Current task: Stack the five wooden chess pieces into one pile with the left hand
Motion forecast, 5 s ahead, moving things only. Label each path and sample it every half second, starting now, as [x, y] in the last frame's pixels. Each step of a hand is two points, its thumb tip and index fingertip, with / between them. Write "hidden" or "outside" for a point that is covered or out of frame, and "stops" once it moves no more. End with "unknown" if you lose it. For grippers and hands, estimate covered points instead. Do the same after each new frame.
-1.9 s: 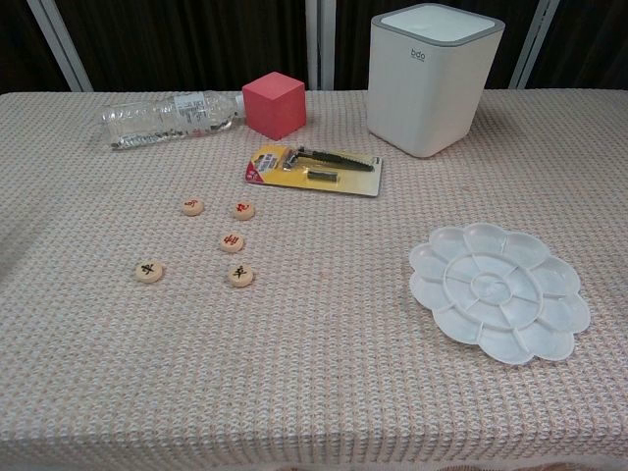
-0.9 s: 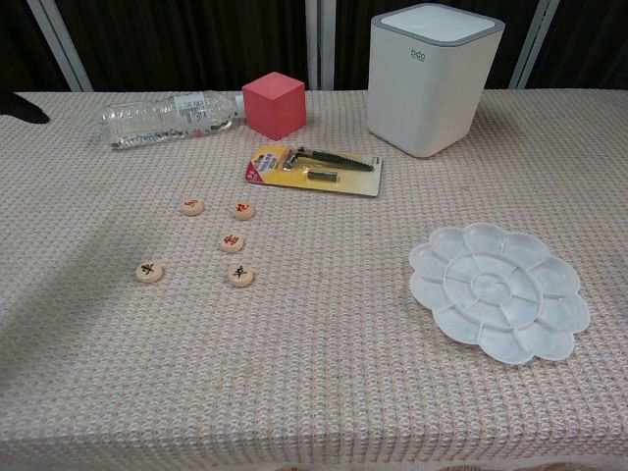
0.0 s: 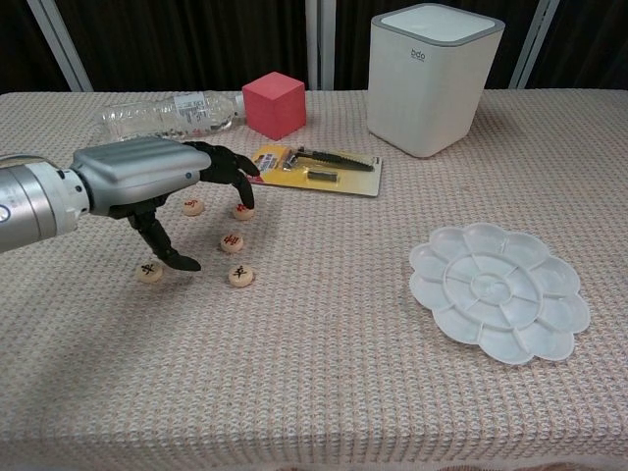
wooden chess piece with red character: [232, 242] [232, 242] [232, 242] [229, 239] [217, 220] [198, 198] [192, 203] stops
left robot hand: [201, 268]/[251, 208] [227, 267]/[257, 233] [234, 259]/[252, 235] [228, 252]/[244, 233] [215, 232]/[229, 216] [197, 210]/[210, 195] [190, 214]/[203, 200] [191, 213]/[207, 196] [197, 214]/[222, 190] [223, 219]/[250, 193] [232, 223]/[255, 199]

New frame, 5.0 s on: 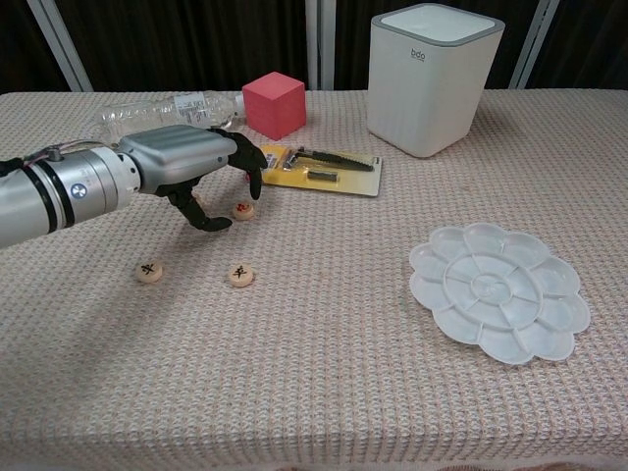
wooden chess piece with red character: [243, 210] [243, 211] [237, 214] [234, 215] [211, 192] [197, 191] [189, 194] stops
left robot hand: [232, 223]/[255, 199] [235, 224]/[252, 205] [235, 224]/[247, 210] [233, 225]/[244, 210] [209, 203]/[221, 188] [194, 202]/[207, 187] [185, 205]/[198, 191] [185, 205]/[202, 188] [179, 203]/[204, 177] [121, 234]/[151, 198] [114, 268]/[139, 230]

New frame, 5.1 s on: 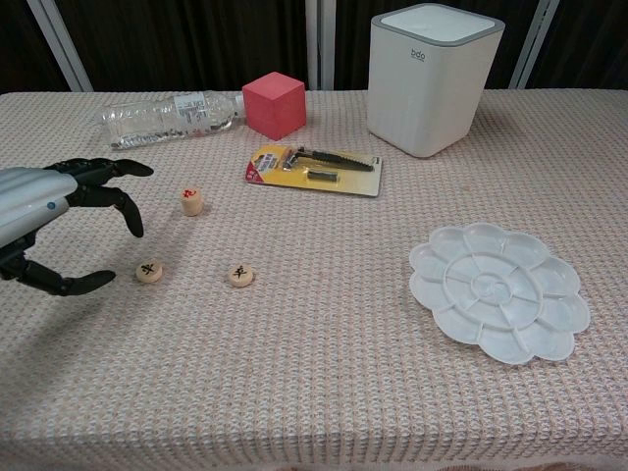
wooden chess piece with black character: [149, 272] [149, 272] [149, 272] [149, 272] [148, 274] [140, 278] [127, 216] [161, 200] [180, 193] [184, 192] [185, 191]
left robot hand: [116, 275]/[139, 236] [130, 285]/[155, 247] [136, 292]/[162, 253] [138, 291]/[156, 259] [142, 287]/[157, 264] [140, 289]/[148, 267] [126, 232]/[134, 205] [160, 212]/[167, 190] [178, 204]/[185, 184] [182, 202]/[188, 183] [184, 202]/[190, 182]

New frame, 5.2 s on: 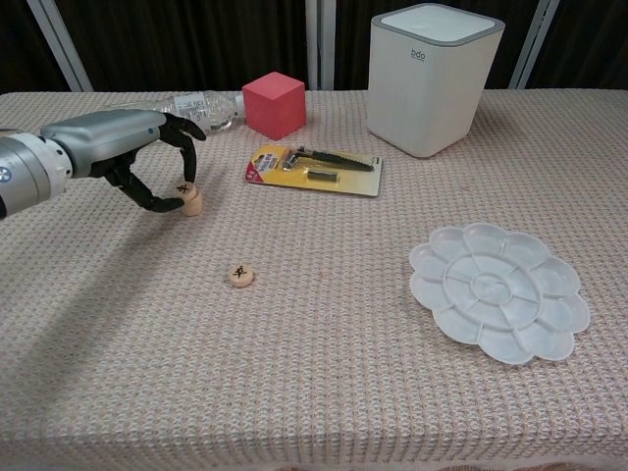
wooden chess piece with black character: [240, 276] [240, 276] [240, 276] [240, 276] [240, 276] [240, 276] [238, 277] [234, 280] [226, 257] [201, 178] [183, 174]
left robot hand: [185, 202]/[190, 183] [184, 200]/[193, 182] [188, 203]/[201, 181] [205, 236]/[227, 205] [230, 301]/[261, 263] [228, 297]/[253, 264] [231, 295]/[250, 270] [231, 292]/[244, 274] [224, 271]/[237, 250] [200, 193]/[211, 171] [182, 185]/[192, 167]

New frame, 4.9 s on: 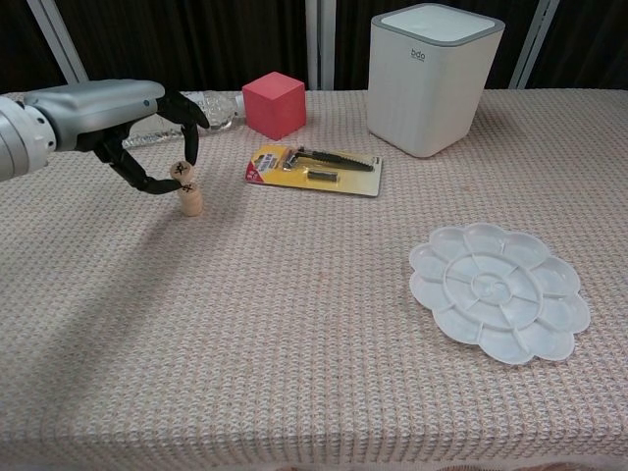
wooden chess piece with black character: [182, 172] [184, 180] [183, 186] [181, 186] [181, 186] [181, 186] [181, 186] [181, 186] [181, 186] stops
left robot hand: [182, 184]/[191, 165] [184, 191]/[192, 173] [183, 196]/[191, 179] [180, 196]/[189, 179] [179, 193]/[194, 170] [87, 195]/[106, 166] [113, 220]/[134, 200] [128, 217]/[149, 196] [138, 221]/[162, 197] [146, 222]/[169, 198] [144, 218]/[167, 193]

